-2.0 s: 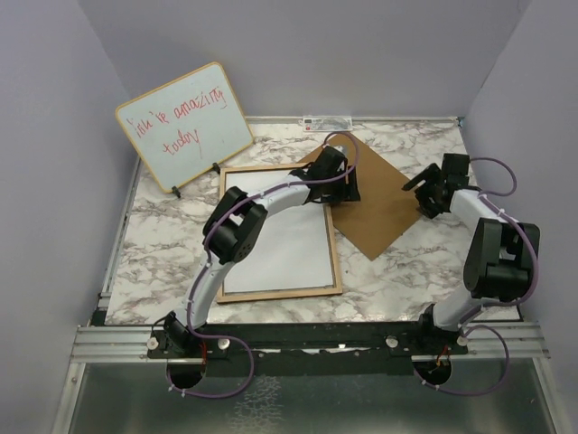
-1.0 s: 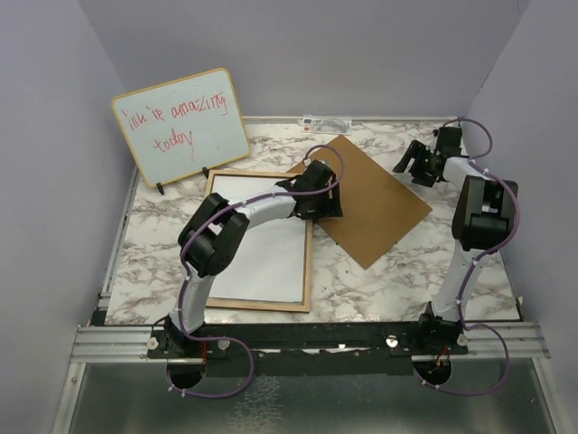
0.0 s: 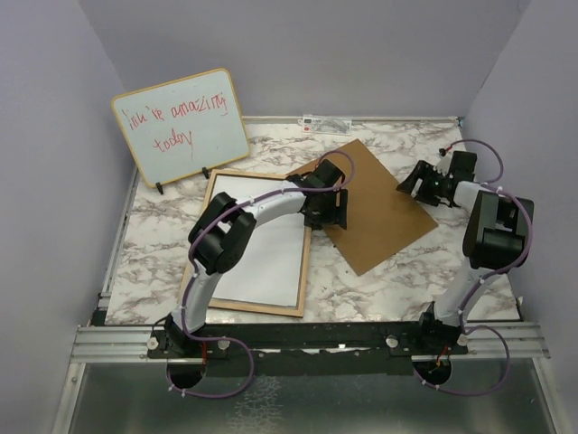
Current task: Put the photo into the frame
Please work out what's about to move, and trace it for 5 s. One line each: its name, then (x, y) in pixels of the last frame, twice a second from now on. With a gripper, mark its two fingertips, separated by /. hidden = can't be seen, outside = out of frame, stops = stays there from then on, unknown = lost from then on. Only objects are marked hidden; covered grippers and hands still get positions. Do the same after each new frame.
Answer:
wooden picture frame: (254, 241) (255, 240) (256, 239) (257, 217) (276, 186) (278, 183) (277, 184) (277, 184) (277, 184) (279, 187) (281, 193)
brown backing board: (364, 204) (371, 211) (377, 215) (377, 217) (385, 219) (387, 218) (386, 219) (385, 219) (385, 219) (391, 215) (401, 209)
robot's left gripper: (324, 229)/(346, 229) (325, 229)/(347, 228) (329, 228)/(349, 222) (326, 222)/(348, 219) (339, 203)/(359, 202) (339, 210)/(362, 212) (338, 195)/(359, 197) (259, 131)/(283, 130) (242, 144)/(266, 145) (237, 150)/(260, 151) (239, 158)/(254, 158)
robot's right gripper: (396, 189)/(411, 198) (404, 203)/(420, 215) (409, 208)/(424, 220) (410, 219)/(427, 232) (409, 238)/(428, 253) (422, 224)/(442, 241) (420, 208)/(437, 225) (344, 195)/(355, 206) (314, 194)/(325, 206) (314, 198)/(328, 210) (337, 197)/(353, 211)

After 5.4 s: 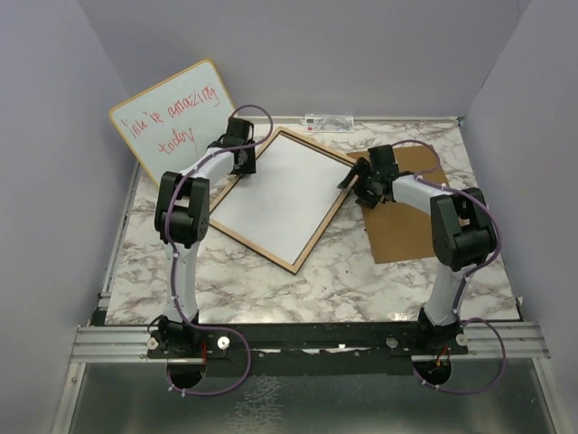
wooden picture frame: (284, 197) (281, 206) (282, 216) (284, 221) stops
robot's left gripper: (237, 172)/(250, 172) (232, 189)/(243, 188) (229, 213)/(240, 212) (224, 203)/(246, 201) (307, 175)/(329, 172) (352, 191)/(372, 184) (354, 206)/(375, 197) (364, 203)/(383, 194) (363, 202)/(382, 196) (362, 198)/(381, 194) (361, 185)/(380, 181)
robot's right gripper: (340, 187)/(356, 201) (328, 179)/(343, 189) (324, 181)/(338, 190) (348, 166)/(368, 175) (431, 160)/(450, 177) (442, 182)/(461, 197) (441, 182)/(461, 197) (437, 178)/(455, 192) (436, 175)/(452, 188) (436, 175)/(451, 189) (429, 175)/(442, 190)

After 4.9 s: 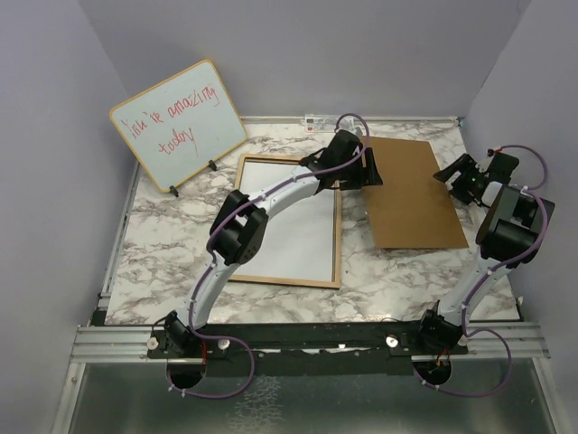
brown backing board: (412, 193) (379, 194) (357, 202) (353, 202) (353, 201) (354, 196) (354, 188) (347, 171) (342, 141) (331, 122) (321, 128)
robot's left gripper: (363, 187)/(382, 183) (329, 191)/(349, 187) (303, 197)/(325, 191) (299, 199)/(320, 194) (305, 201)/(322, 196) (311, 187)/(317, 183) (327, 180)/(329, 179) (323, 162)/(323, 162) (322, 133)/(322, 133) (310, 115)/(310, 115) (299, 117)/(299, 117)
robot's right gripper: (433, 176)/(446, 190) (401, 175)/(413, 189) (386, 180)/(397, 193) (386, 184)/(397, 198) (386, 184)/(397, 198) (388, 185)/(399, 199) (386, 188)/(395, 202) (389, 187)/(403, 202) (375, 170)/(390, 177) (330, 194)/(335, 189) (321, 196)/(327, 190)

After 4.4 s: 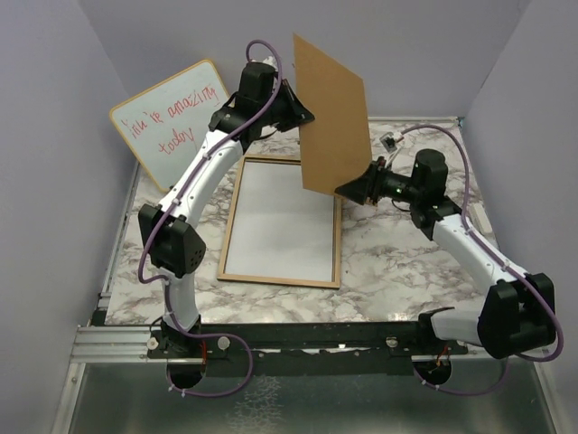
brown backing board: (333, 120) (323, 127) (313, 133) (300, 135) (297, 138) (298, 138) (315, 129) (327, 131) (335, 138) (337, 150) (339, 161)
robot's left gripper: (312, 116)/(312, 116) (301, 118)/(301, 118) (292, 123)/(292, 123) (281, 124)/(281, 124) (274, 119)/(275, 118) (269, 115)/(279, 106) (256, 106)/(277, 85) (263, 148)/(283, 128) (272, 164)/(289, 146) (276, 185)/(293, 167) (296, 187)/(304, 171)
robot's right gripper: (338, 190)/(343, 186) (321, 197)/(326, 192) (312, 167)/(329, 156) (282, 187)/(304, 164) (292, 167)/(298, 161) (301, 155)/(301, 155) (315, 141)/(315, 141) (359, 131)/(359, 131) (379, 142)/(379, 142) (380, 154)/(380, 154) (380, 159)/(380, 159)

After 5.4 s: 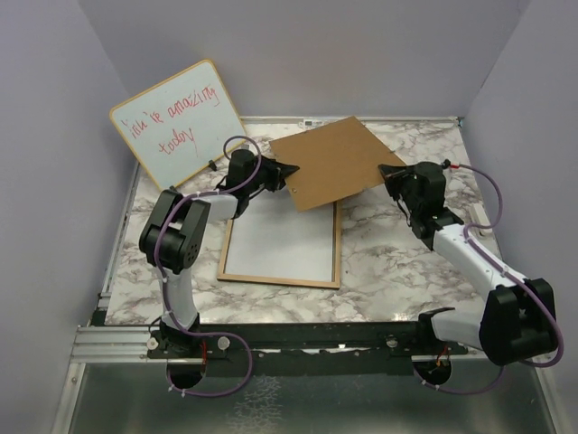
brown backing board: (336, 163) (332, 157) (324, 143) (315, 145) (314, 146) (314, 146) (312, 141) (311, 146) (314, 153) (325, 172) (321, 184)
robot's left gripper: (297, 171)/(298, 168) (295, 154)/(295, 154) (290, 135)/(290, 135) (282, 136)/(282, 136) (278, 133)/(278, 133) (276, 129)/(276, 129) (273, 124)/(273, 124) (273, 132)/(273, 131) (267, 153)/(268, 140) (237, 179)/(250, 163) (221, 212)/(237, 201)
robot's right gripper: (380, 167)/(380, 167) (373, 171)/(384, 192) (392, 181)/(409, 205) (381, 171)/(394, 184) (365, 161)/(385, 177) (359, 148)/(365, 157) (357, 150)/(357, 151) (346, 152)/(346, 154) (346, 153)/(346, 153) (357, 165)/(357, 165) (346, 172)/(346, 172)

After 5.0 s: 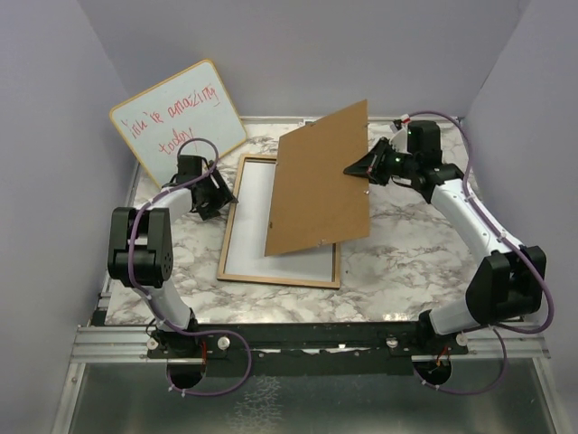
wooden picture frame: (284, 221) (290, 221) (299, 219) stops
brown backing board: (321, 184) (303, 196) (302, 200) (301, 202) (299, 205) (298, 209) (296, 212) (296, 213) (296, 216) stops
robot's left gripper: (221, 212)/(237, 201) (236, 212)/(243, 208) (245, 215)/(250, 211) (246, 215)/(250, 211) (243, 216)/(248, 213) (243, 211)/(247, 208) (244, 211)/(248, 209) (242, 205)/(247, 202) (233, 201)/(250, 190) (229, 206)/(252, 192) (230, 211)/(251, 200)
robot's right gripper: (345, 172)/(345, 172) (329, 184)/(329, 184) (325, 188)/(326, 188) (323, 190)/(323, 190) (324, 199)/(324, 199) (324, 203)/(324, 203) (322, 205)/(322, 206) (321, 206)/(327, 212) (323, 204)/(339, 213) (339, 199)/(355, 203) (334, 190)/(345, 193)

